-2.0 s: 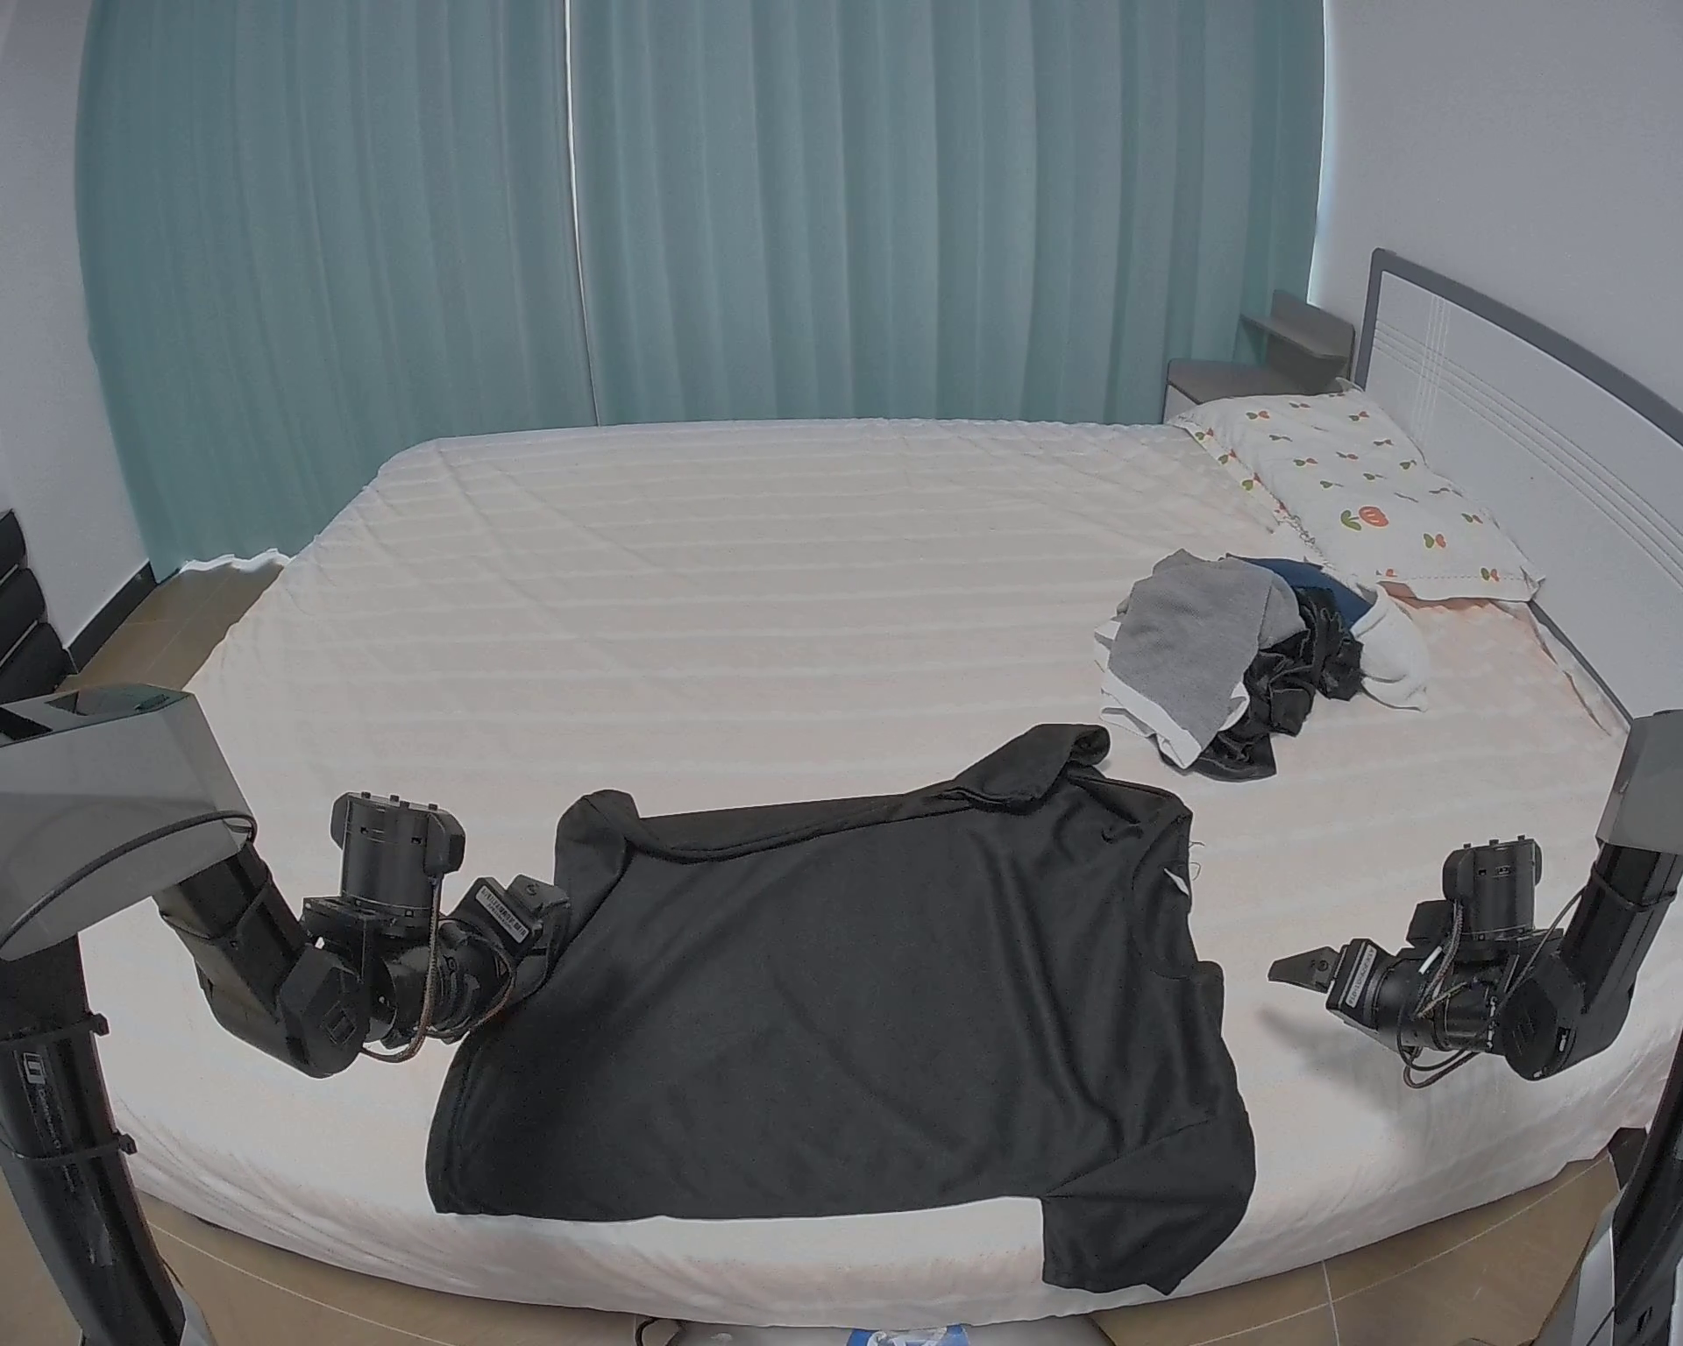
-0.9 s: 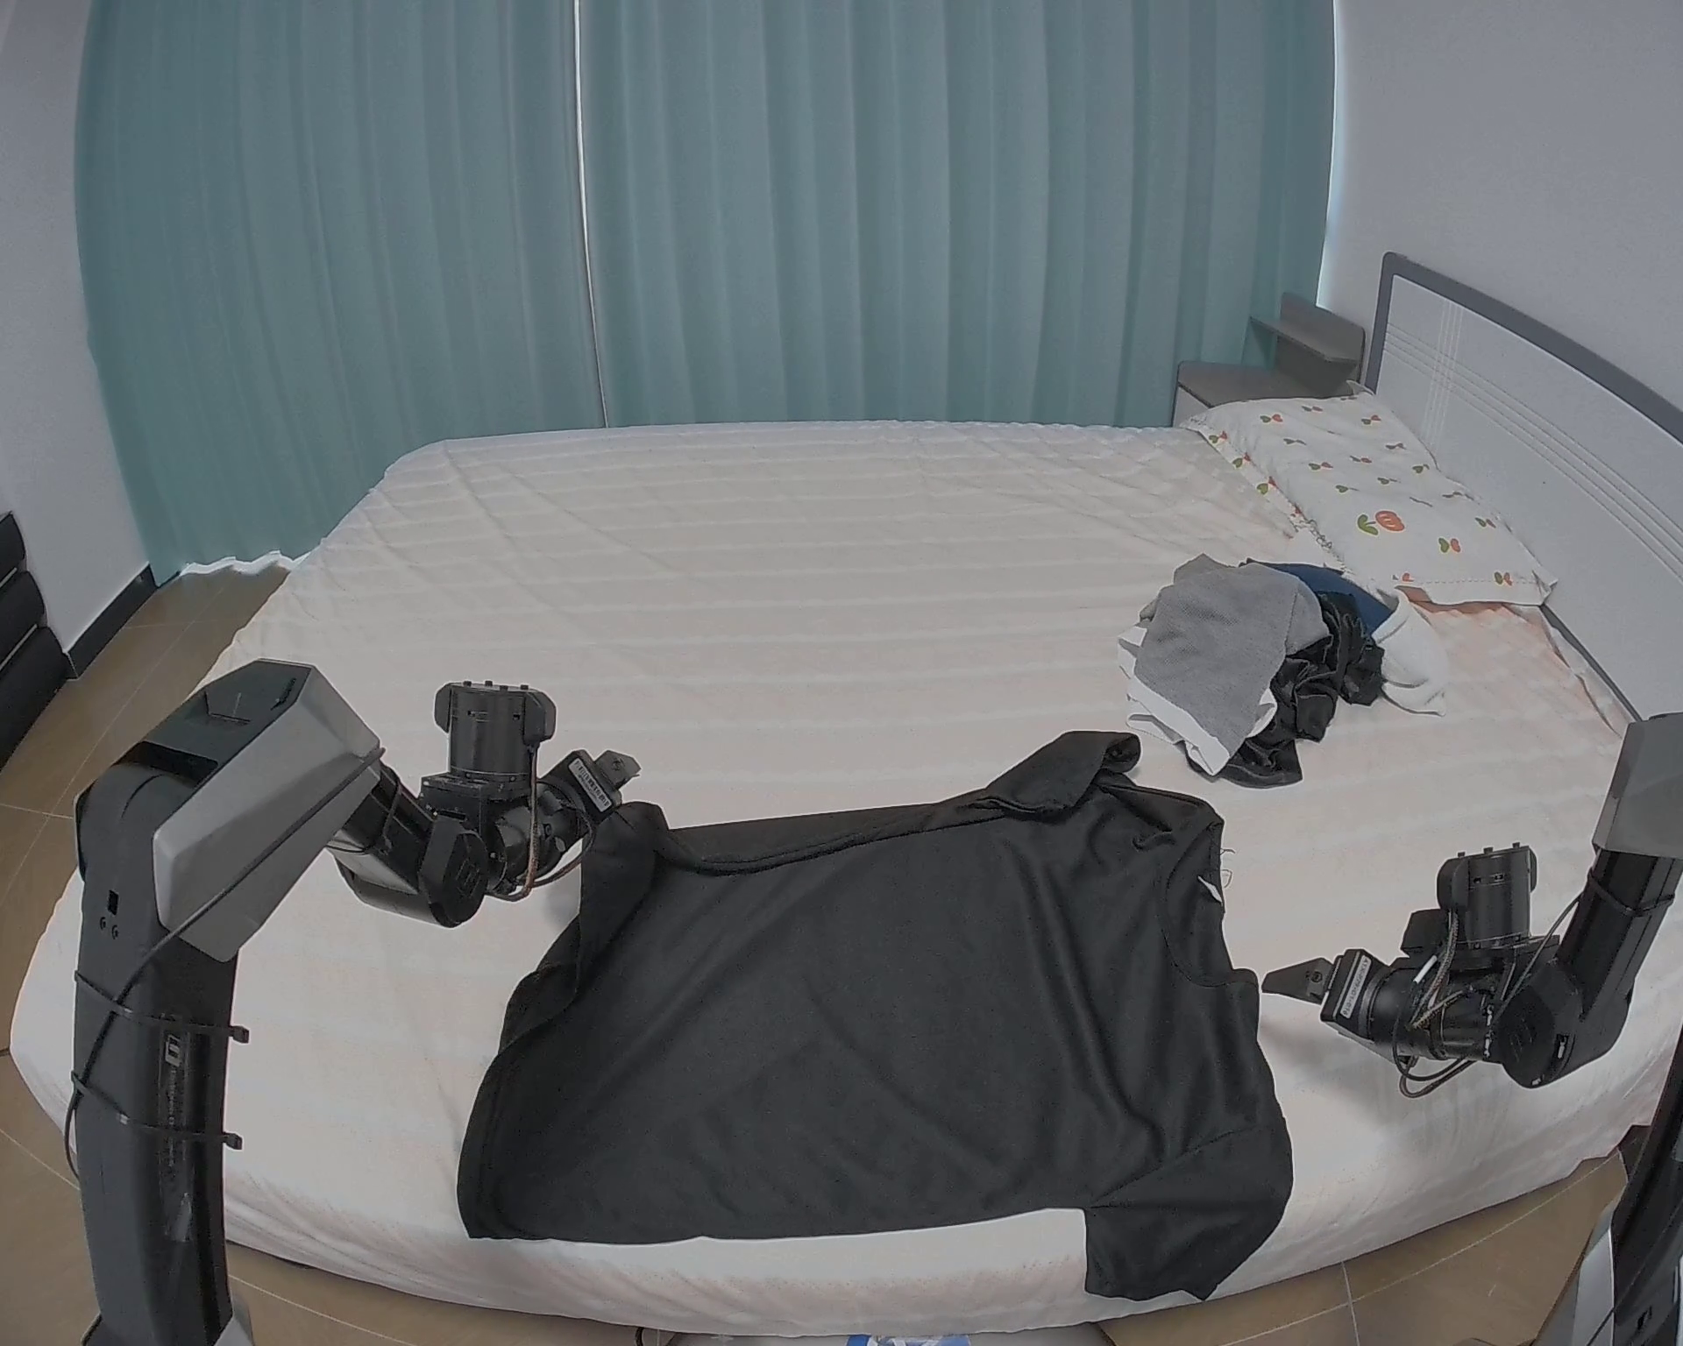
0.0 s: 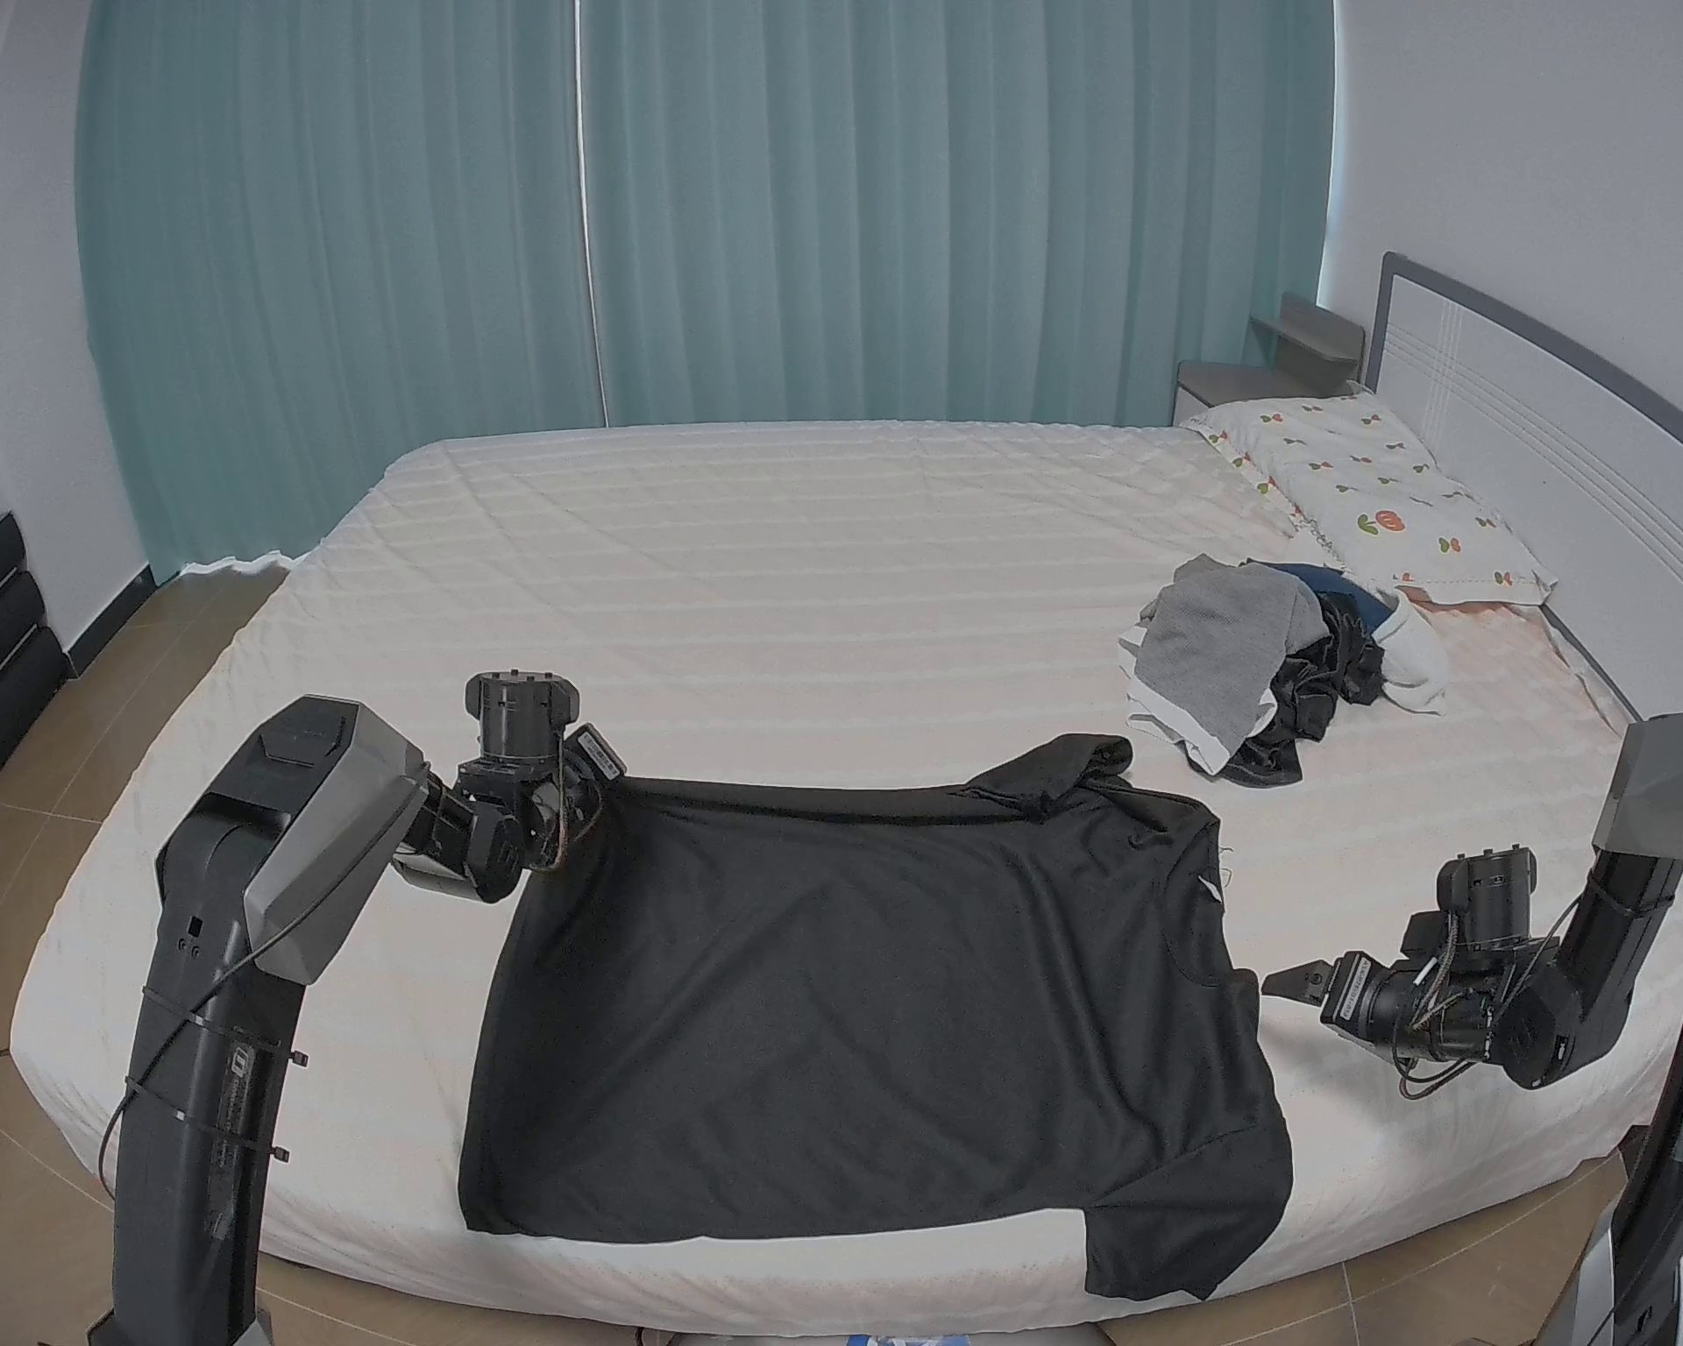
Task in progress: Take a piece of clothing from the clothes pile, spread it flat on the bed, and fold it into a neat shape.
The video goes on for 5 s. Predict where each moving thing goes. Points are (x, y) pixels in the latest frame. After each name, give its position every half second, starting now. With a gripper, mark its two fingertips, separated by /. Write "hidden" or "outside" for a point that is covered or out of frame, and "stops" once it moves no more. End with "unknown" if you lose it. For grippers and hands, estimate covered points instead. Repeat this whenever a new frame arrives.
black T-shirt: (881, 1012) (876, 1012) (873, 1015) (873, 1015) (873, 1015) (873, 1015) (873, 1013) (873, 1009) (873, 1005) (879, 945) (883, 916)
robot's left gripper: (576, 763)/(581, 759) (565, 765)/(581, 755) (503, 818)/(580, 760) (473, 906)/(550, 835) (474, 944)/(536, 855) (484, 961)/(543, 871) (491, 974)/(552, 886) (495, 981)/(557, 894) (491, 984)/(554, 896) (485, 1038)/(553, 952) (477, 1095)/(558, 1027)
robot's right gripper: (1272, 977)/(1346, 1021) (1272, 974)/(1345, 1019) (1263, 947)/(1335, 995) (1236, 853)/(1306, 905) (1185, 802)/(1254, 852) (1150, 799)/(1198, 832) (1190, 773)/(1195, 776) (1171, 754)/(1219, 789) (1199, 822)/(1265, 871) (1264, 904)/(1324, 963) (1267, 944)/(1325, 1003)

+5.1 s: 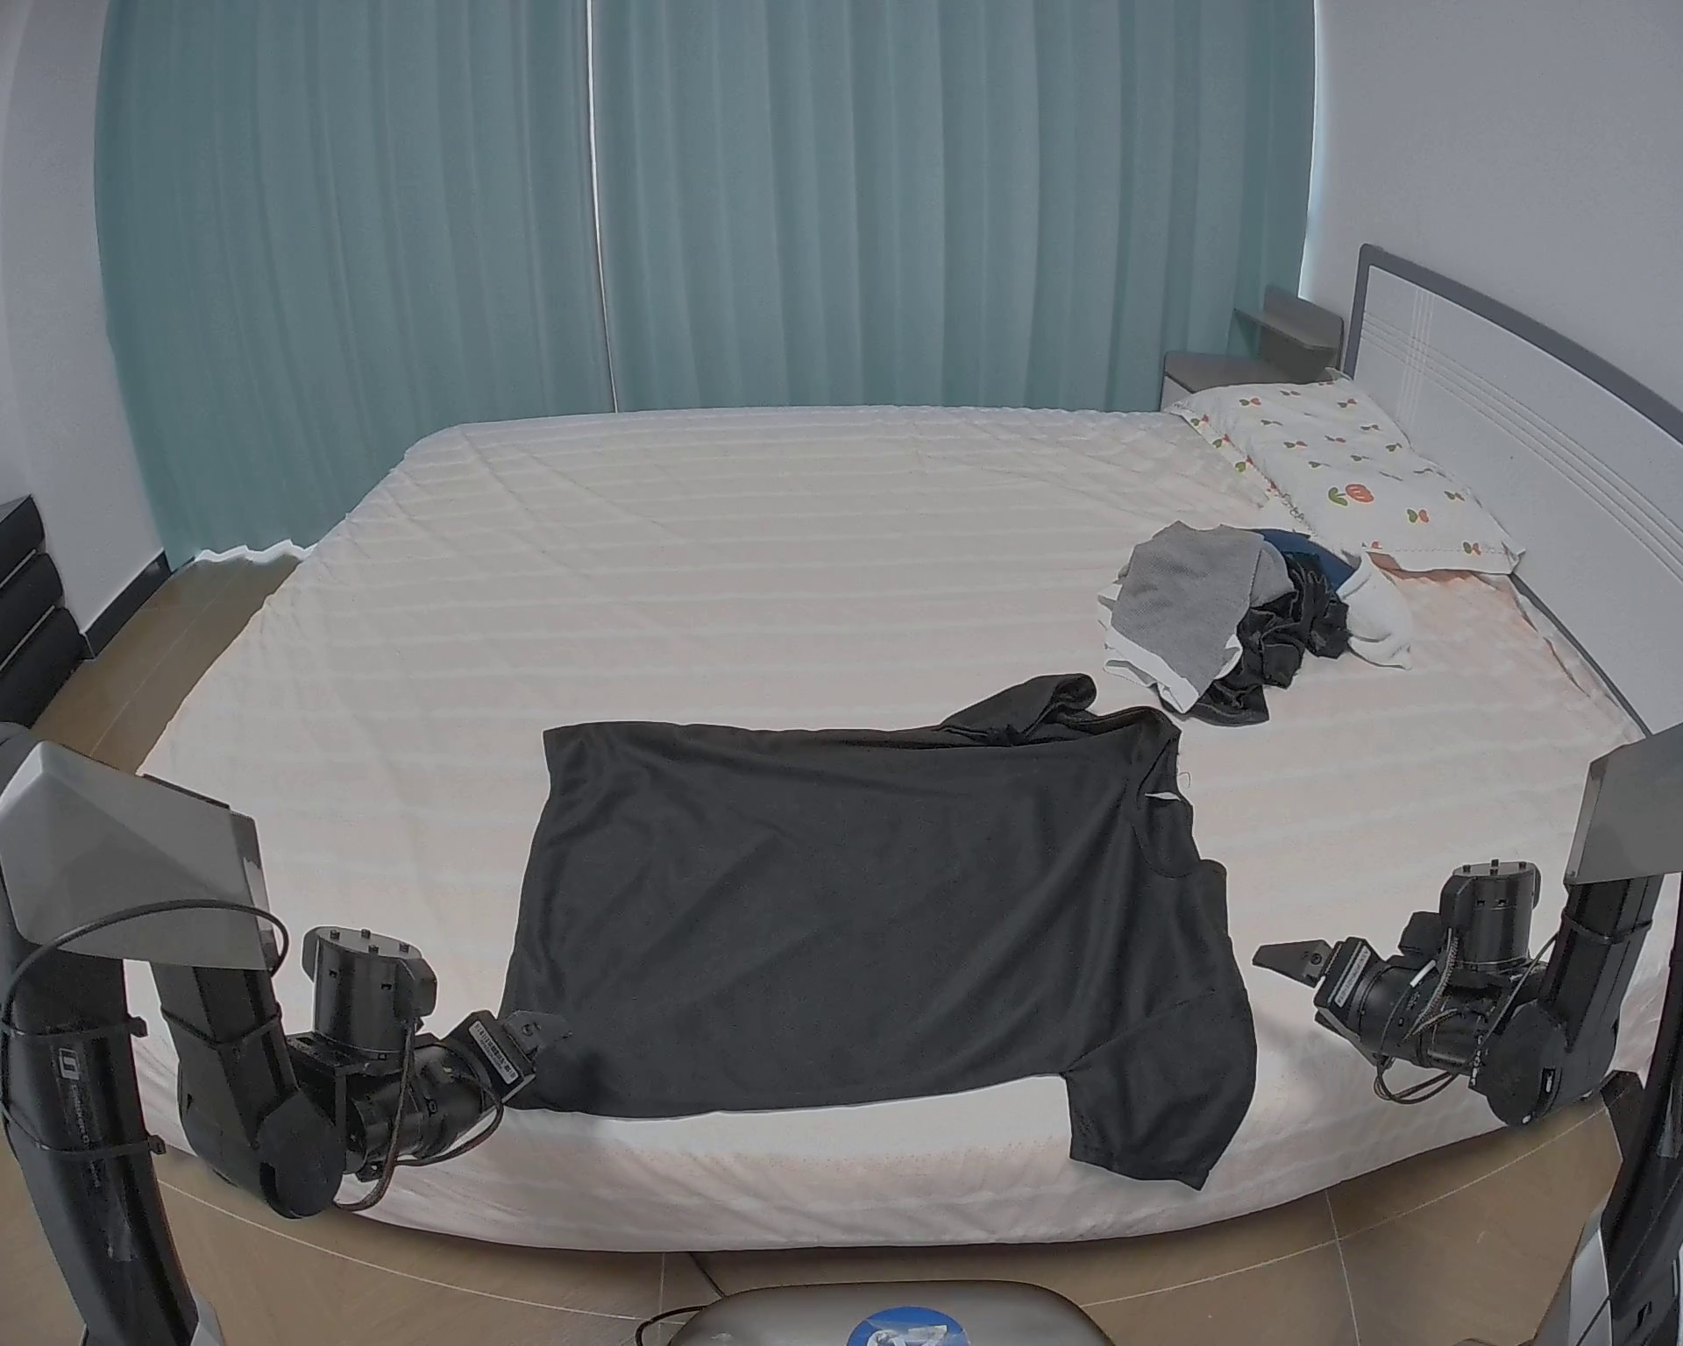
black T-shirt: (884, 912) (884, 912) (884, 912) (885, 918) (888, 927) (888, 935) (886, 941) (876, 941) (913, 949) (913, 994) (915, 1020)
robot's left gripper: (483, 1092)/(564, 1025) (514, 1079)/(527, 1070) (506, 1081)/(511, 1077) (501, 1079)/(506, 1075) (491, 1099)/(496, 1096) (484, 1129)/(490, 1126) (428, 1106)/(521, 1055) (409, 1065)/(492, 1000) (412, 1057)/(491, 988) (419, 1057)/(497, 987) (425, 1063)/(500, 990)
robot's right gripper: (1262, 948)/(1321, 1007) (1250, 977)/(1312, 1033) (1199, 1043)/(1273, 1080) (1239, 1069)/(1246, 1071) (1276, 1120)/(1280, 1121) (1280, 1151)/(1285, 1151) (1262, 1063)/(1345, 1074) (1260, 989)/(1336, 1016) (1235, 916)/(1309, 950) (1158, 829)/(1227, 882) (1086, 731)/(1151, 798)

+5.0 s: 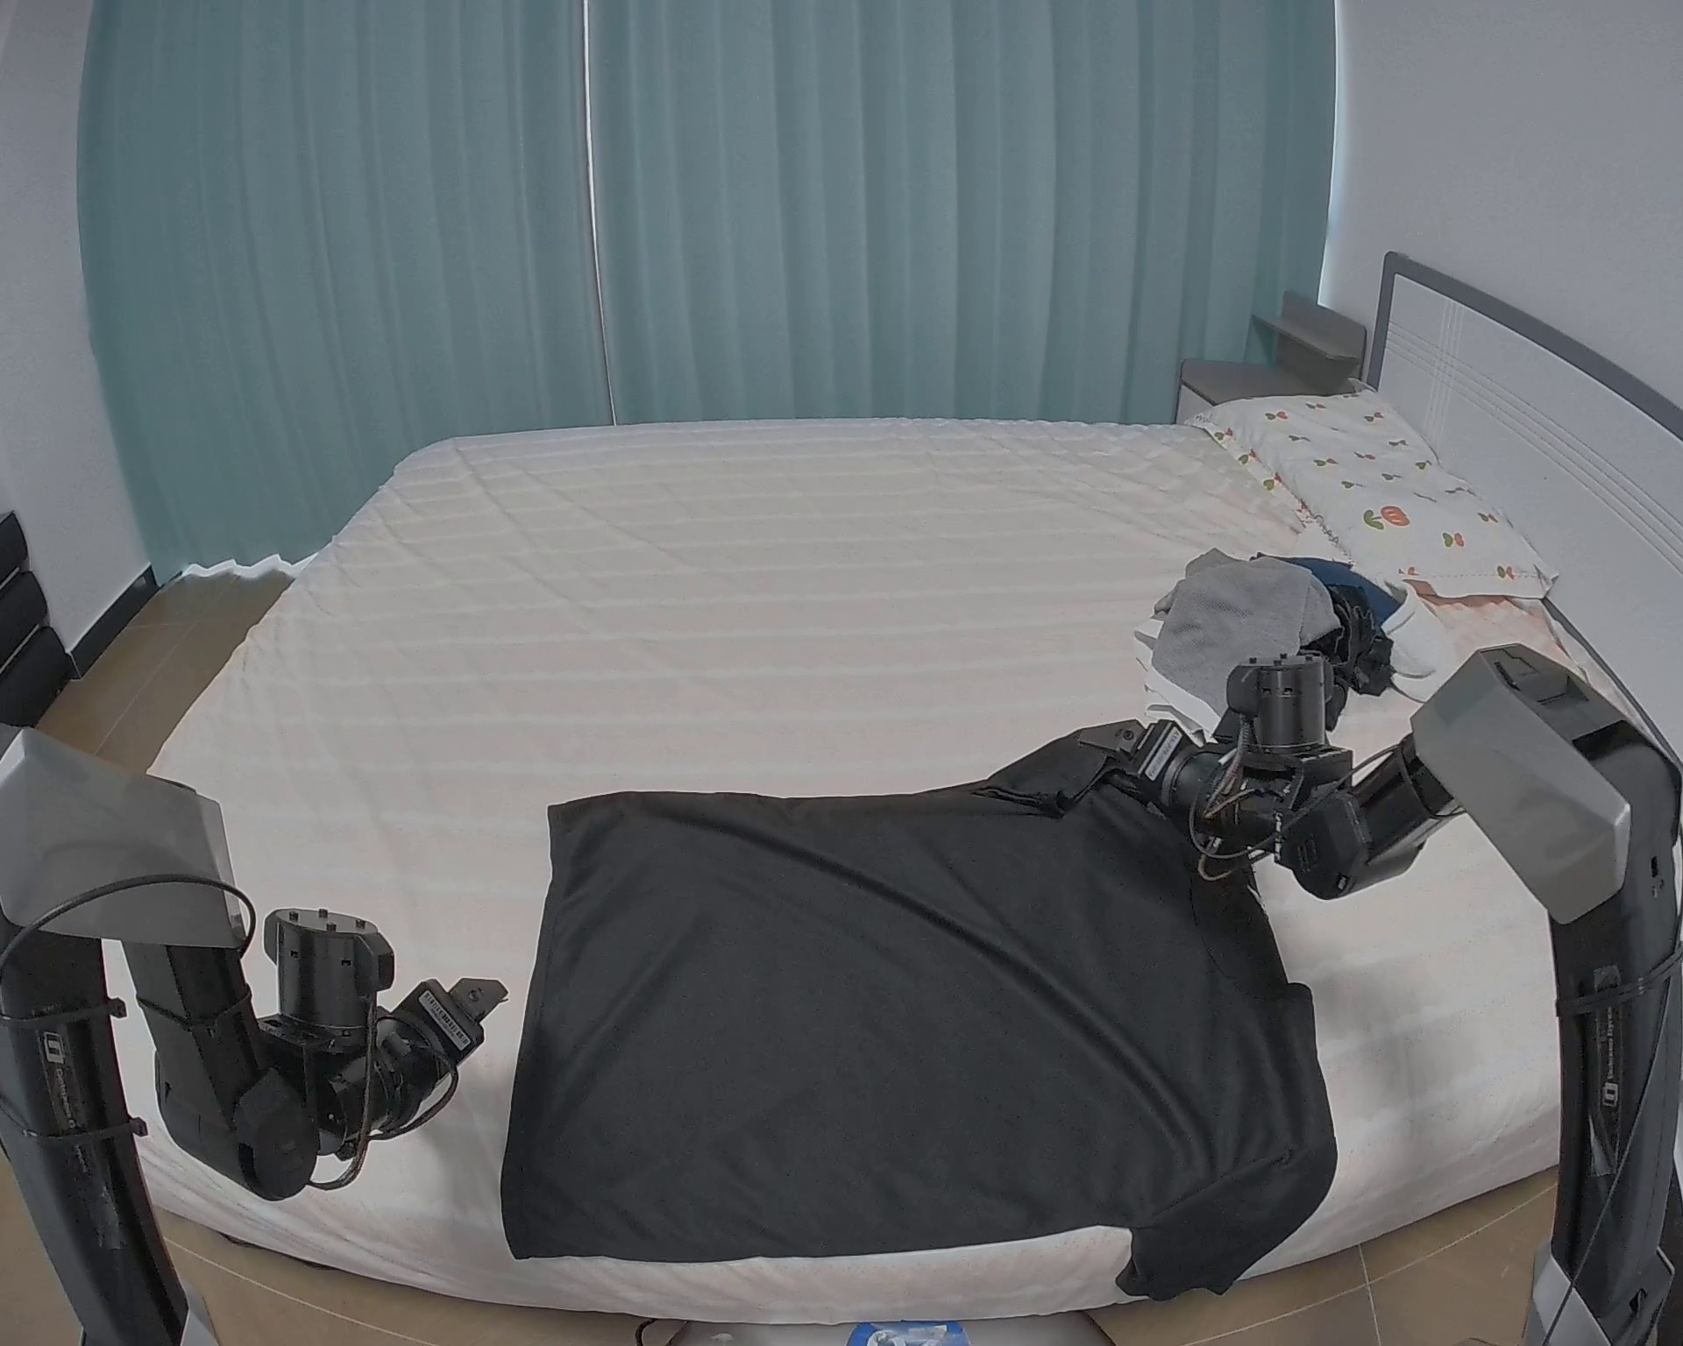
robot's right gripper: (1086, 731)/(1151, 798) (1052, 730)/(1116, 794) (1050, 741)/(1095, 784) (1072, 707)/(1076, 710) (1024, 631)/(1086, 678) (1014, 607)/(1083, 648) (1007, 663)/(1080, 698) (1083, 654)/(1152, 700) (1162, 714)/(1226, 759) (1151, 763)/(1216, 802) (1190, 778)/(1194, 780)

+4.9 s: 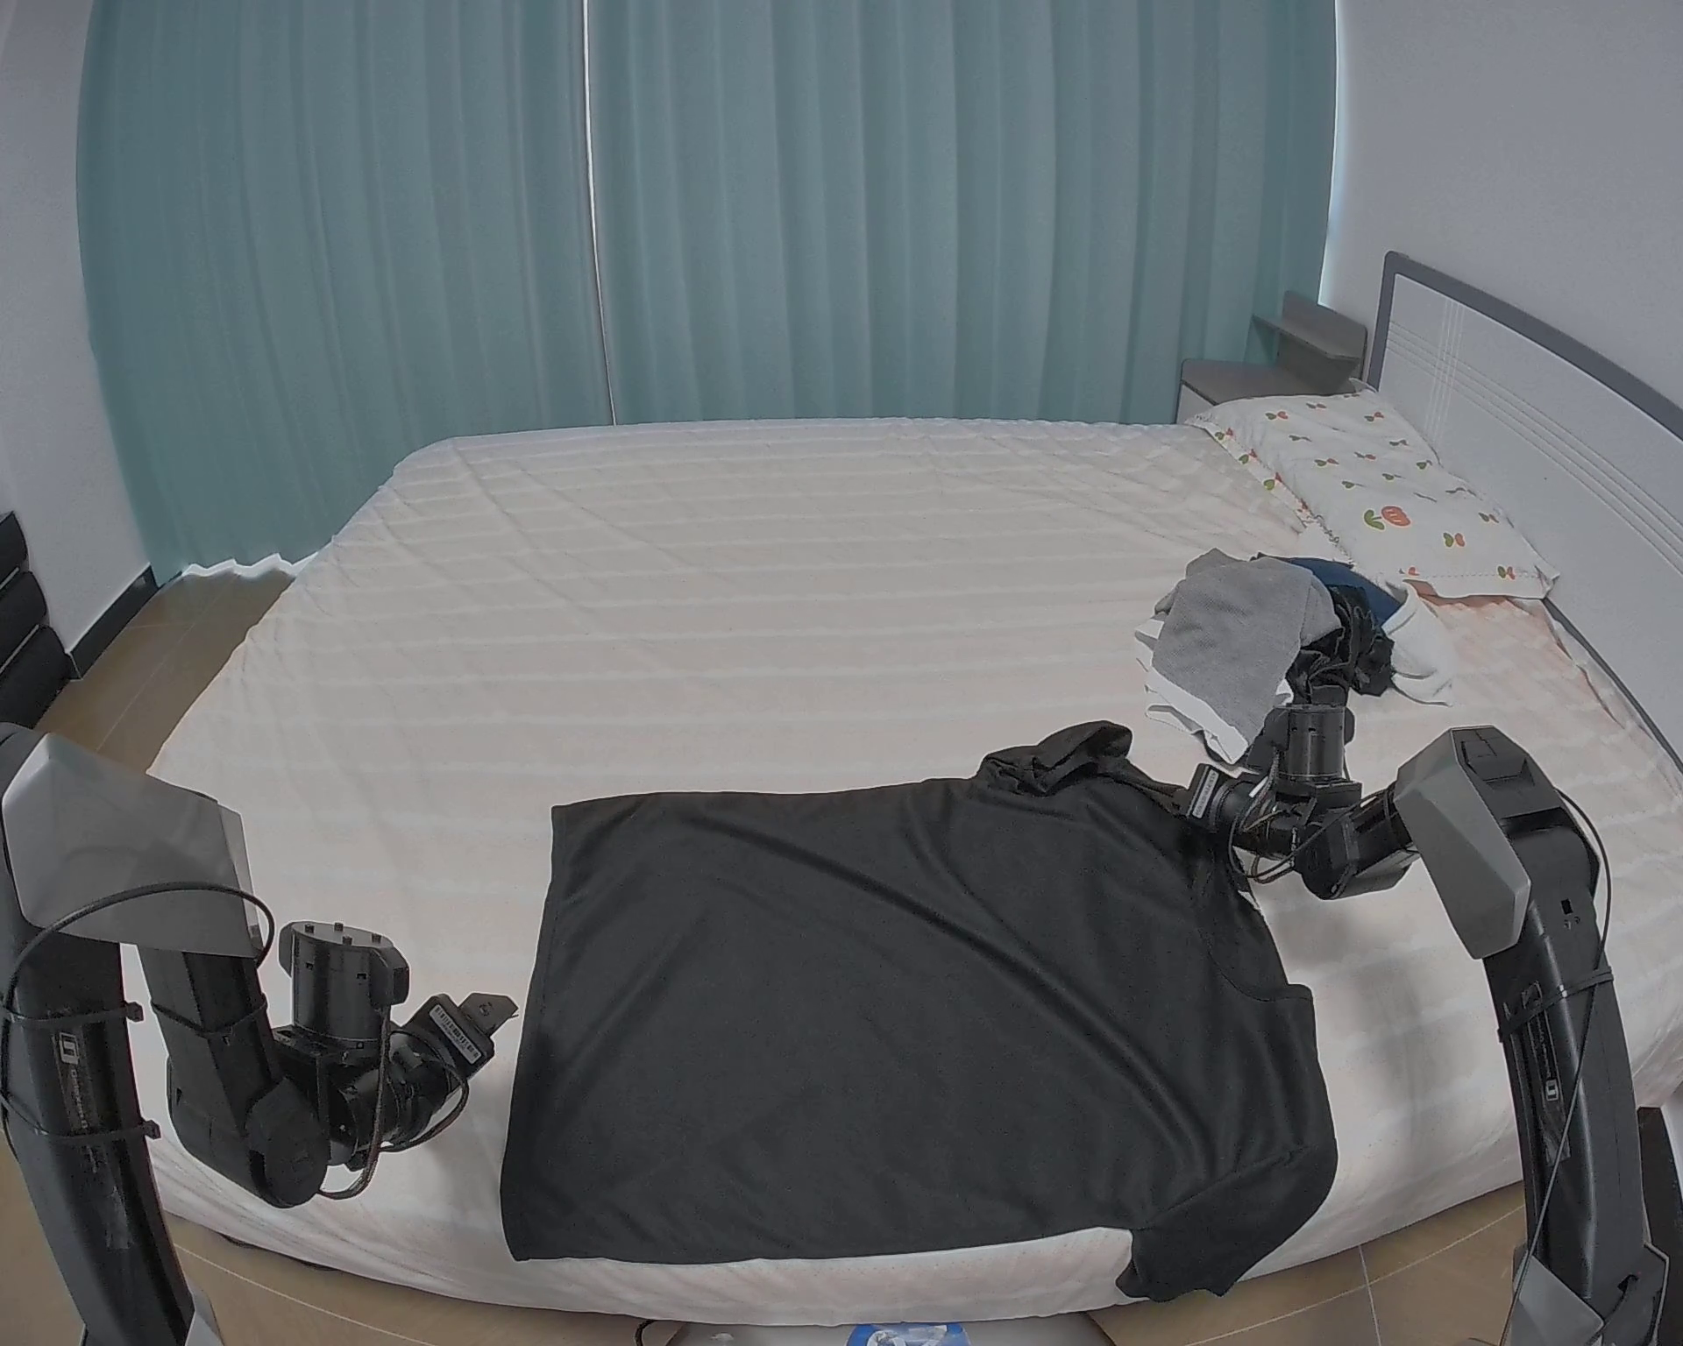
black T-shirt: (915, 1017) (915, 1015) (915, 1015) (915, 1015) (918, 970) (918, 968) stops
robot's left gripper: (435, 1079)/(510, 1006) (435, 1079)/(510, 1006) (435, 1080)/(510, 1007) (446, 1090)/(522, 1017) (485, 1128)/(564, 1061) (515, 1150)/(618, 1129) (512, 1151)/(617, 1132) (537, 1149)/(616, 1136) (549, 1146)/(554, 1144) (549, 1141)/(554, 1139) (536, 1127)/(541, 1125)
robot's right gripper: (1186, 786)/(1190, 788) (1209, 773)/(1213, 775) (1208, 748)/(1269, 793) (1246, 803)/(1308, 854) (1282, 911)/(1335, 970) (1287, 949)/(1333, 1010) (1291, 943)/(1336, 1004) (1289, 950)/(1334, 1011) (1284, 990)/(1336, 1039) (1288, 1037)/(1347, 1075) (1272, 1047)/(1310, 1065)

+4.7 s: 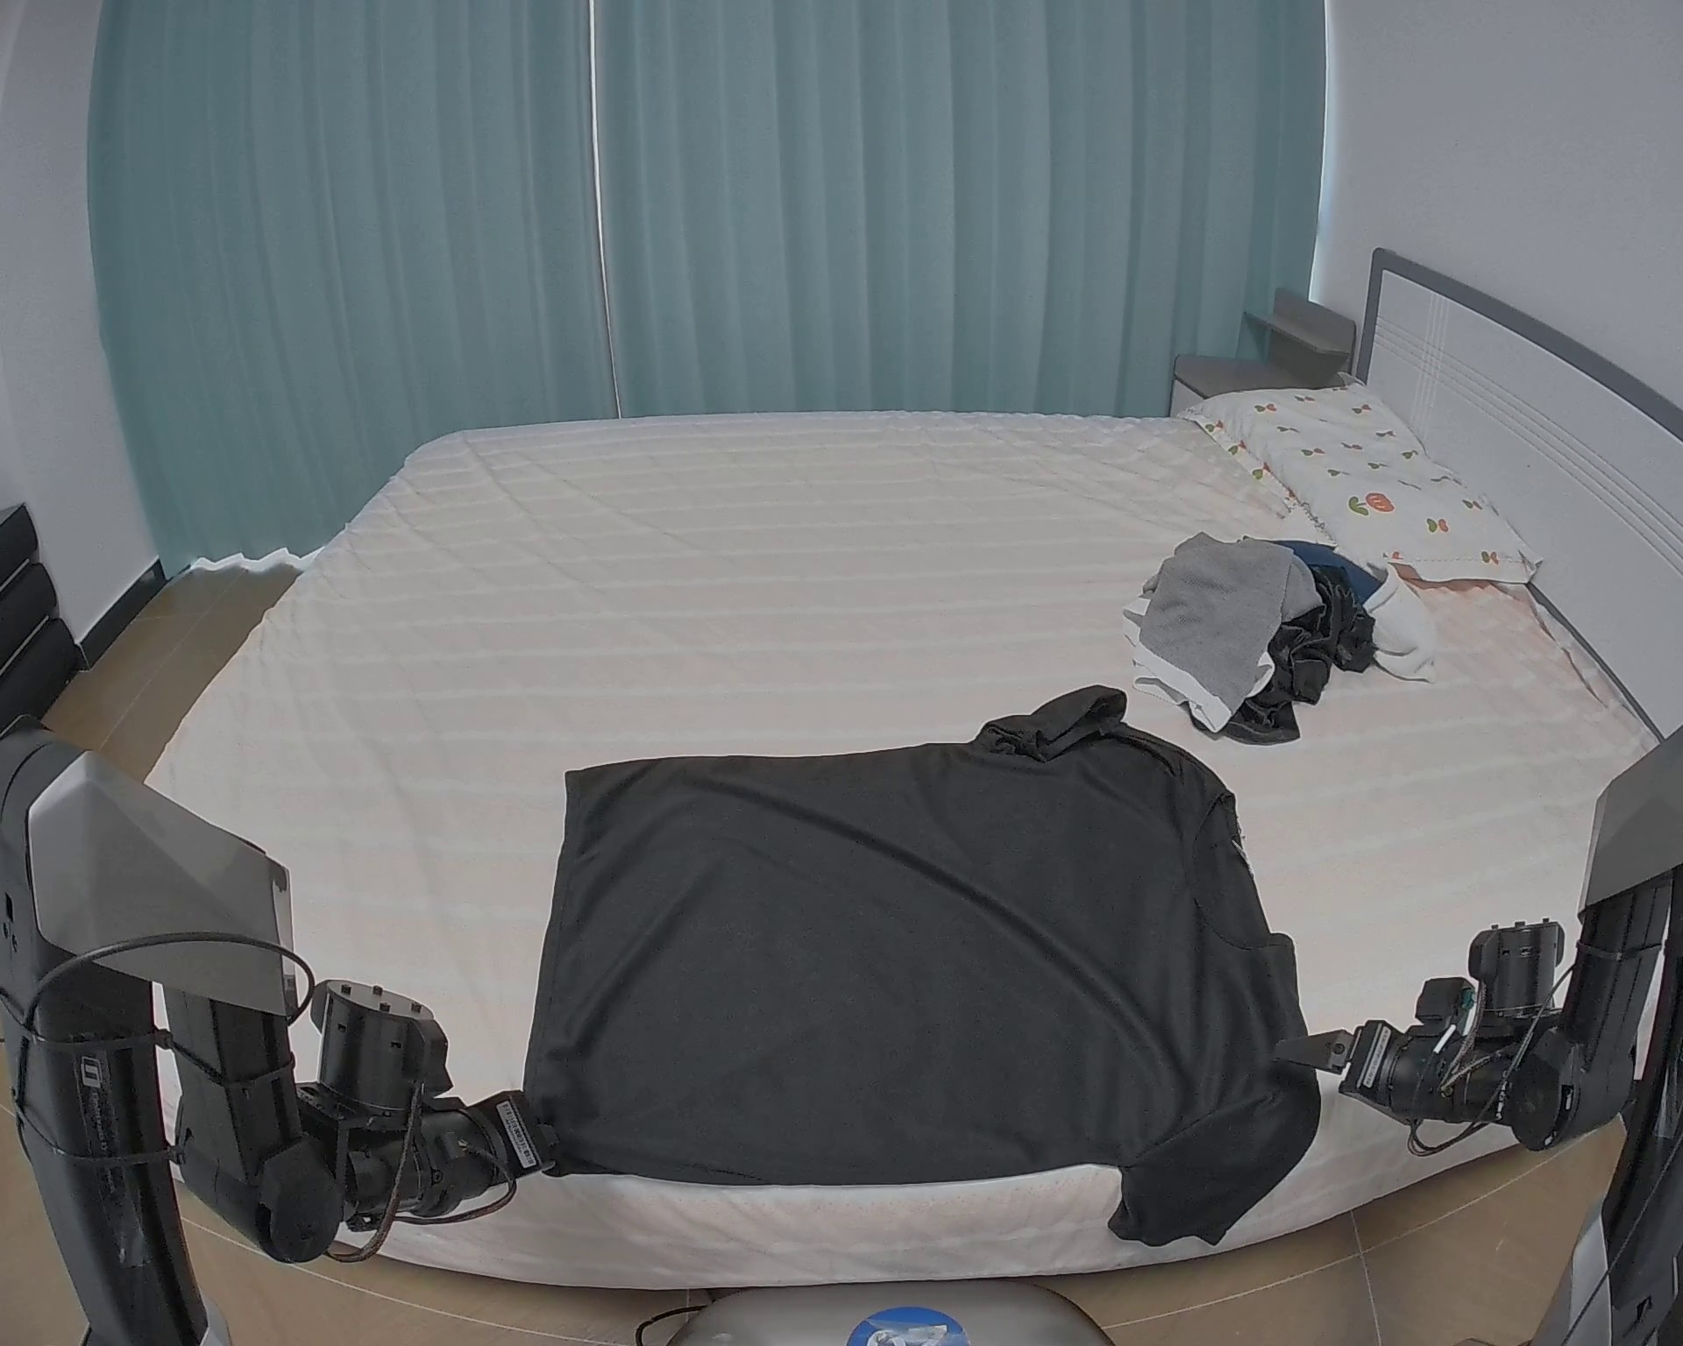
black T-shirt: (920, 960) (919, 952) (917, 945) (915, 939) (915, 939) (915, 939) (916, 940) (920, 949) (926, 962) (923, 991) (920, 1025)
robot's left gripper: (545, 1134)/(551, 1131) (531, 1124)/(537, 1121) (523, 1103)/(528, 1100) (523, 1101)/(528, 1098) (523, 1102)/(528, 1099) (523, 1104)/(528, 1101) (524, 1104)/(528, 1101) (503, 1102)/(509, 1100) (490, 1124)/(496, 1123) (489, 1181)/(496, 1181) (468, 1236)/(475, 1237)
robot's right gripper: (1278, 1043)/(1342, 1078) (1293, 1019)/(1296, 1020) (1269, 949)/(1279, 954) (1264, 967)/(1327, 1000) (1244, 1065)/(1312, 1081) (1216, 1086)/(1285, 1103) (1259, 1088)/(1262, 1089) (1305, 1094)/(1309, 1095) (1316, 1137)/(1320, 1138) (1338, 1165)/(1342, 1164) (1356, 1199)/(1360, 1198)

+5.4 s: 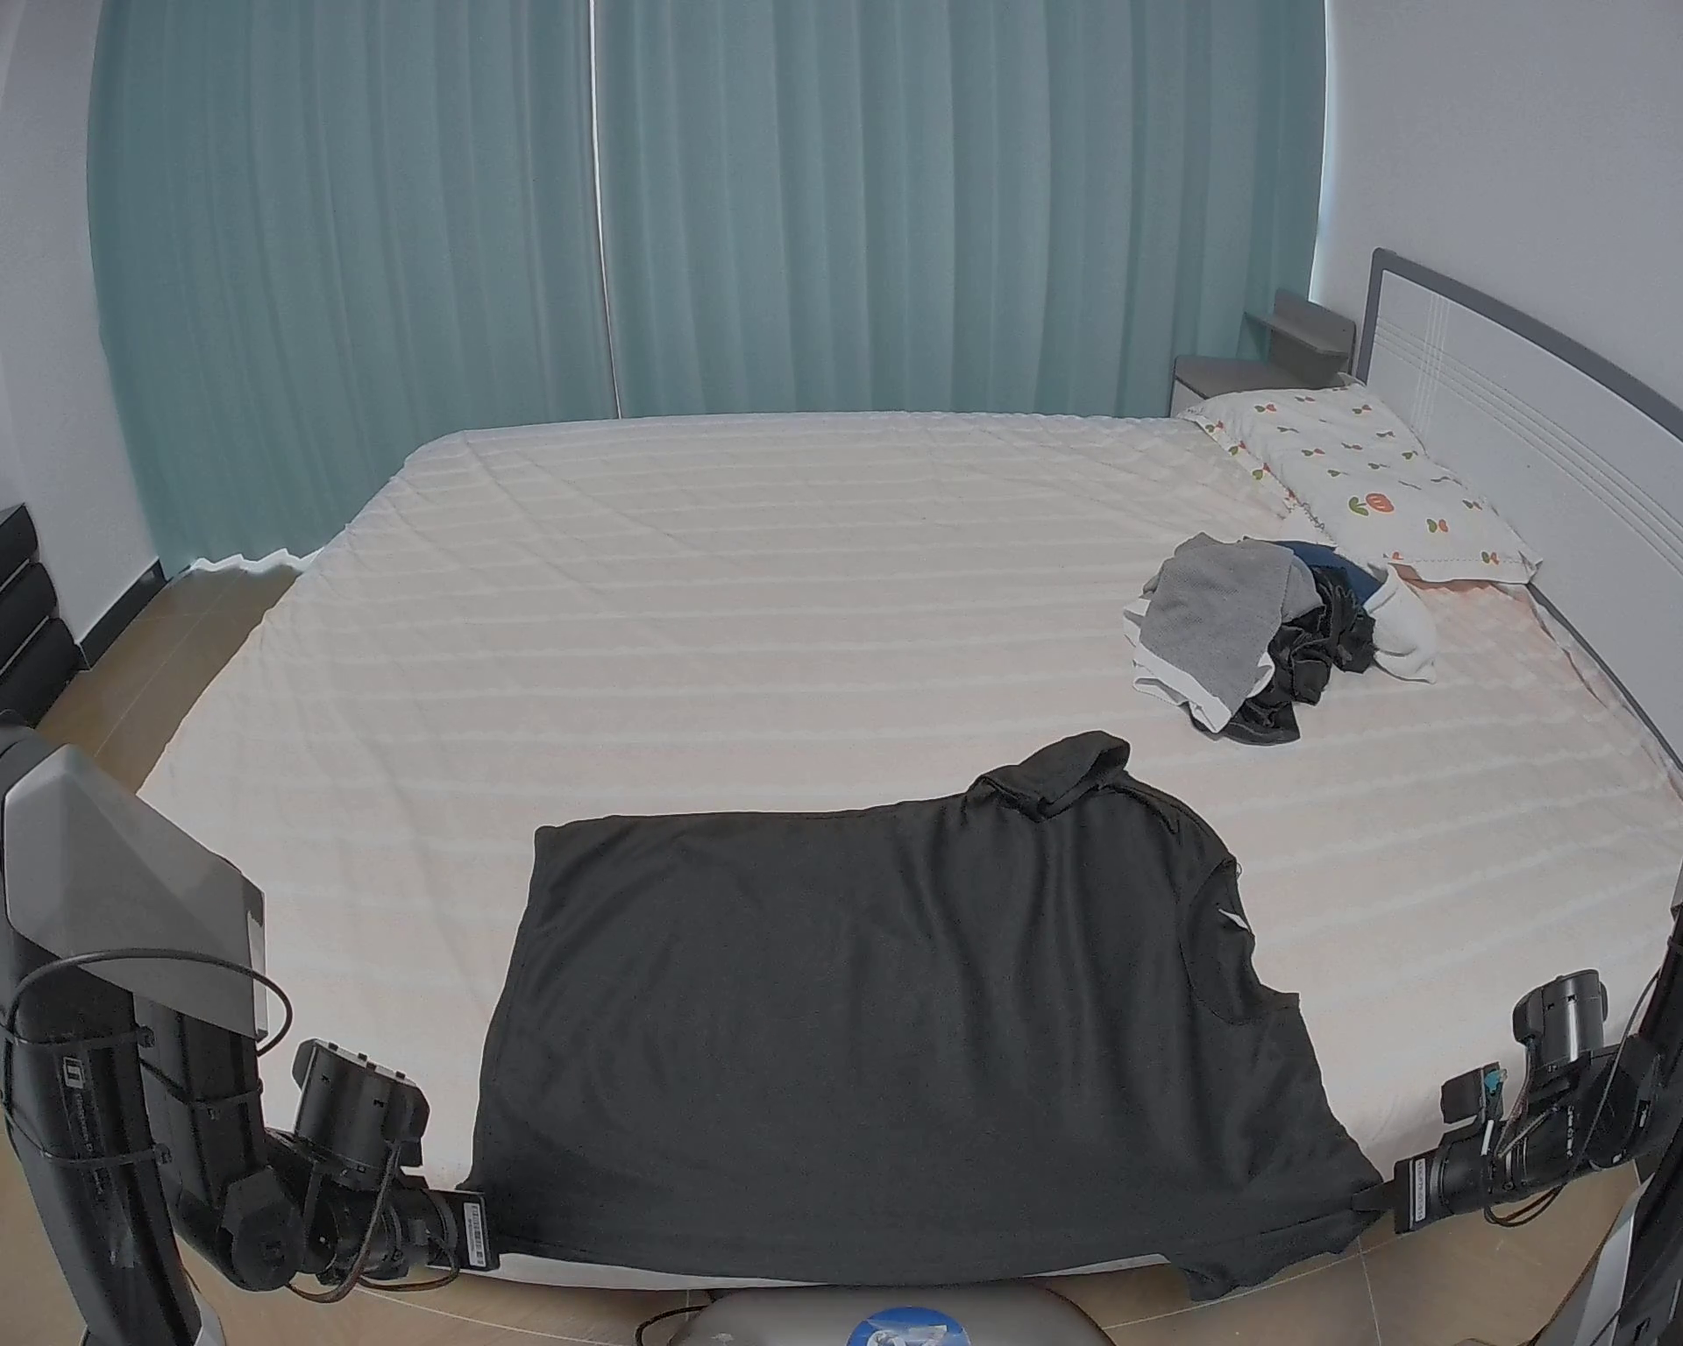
black T-shirt: (918, 1044) (907, 991) (907, 977) (903, 971) (900, 968) stops
robot's left gripper: (465, 1213)/(472, 1214) (453, 1115)/(459, 1114) (443, 1137)/(449, 1136) (450, 1067)/(456, 1064) (470, 1033)/(475, 1029) (492, 1009)/(497, 1004) (500, 1000)/(505, 995) (472, 1035)/(543, 962) (472, 1006)/(539, 911) (540, 1045)/(621, 957) (555, 1034)/(640, 955)
robot's right gripper: (1364, 1193)/(1368, 1191) (1365, 1088)/(1369, 1088) (1367, 1034)/(1371, 1034) (1368, 1021)/(1372, 1021) (1344, 991)/(1347, 992) (1315, 970)/(1318, 970) (1278, 962)/(1282, 963) (1232, 969)/(1306, 987) (1264, 932)/(1330, 984) (1245, 935)/(1298, 1014) (1234, 951)/(1290, 1028)

